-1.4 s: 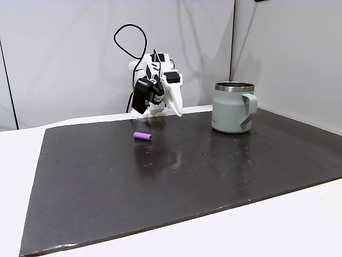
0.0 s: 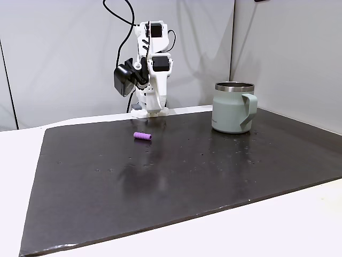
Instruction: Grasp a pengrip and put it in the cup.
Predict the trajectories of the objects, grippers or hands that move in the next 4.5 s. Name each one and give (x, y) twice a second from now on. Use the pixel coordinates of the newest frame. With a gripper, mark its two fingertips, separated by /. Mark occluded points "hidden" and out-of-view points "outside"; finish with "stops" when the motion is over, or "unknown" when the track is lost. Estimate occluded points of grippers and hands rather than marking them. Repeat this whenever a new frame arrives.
purple pen grip: (143, 137) (143, 137) (143, 137) (143, 137) (143, 137) (144, 130) (169, 97) (209, 67) (231, 65) hidden
white robot gripper: (161, 109)/(160, 109) (156, 120)/(156, 118) (148, 126)/(149, 123) (141, 133)/(145, 127) (138, 139)/(143, 133) (141, 133)/(143, 130) (167, 98)/(167, 96) (209, 67)/(206, 67) (232, 65)/(228, 65) (249, 58)/(234, 68)

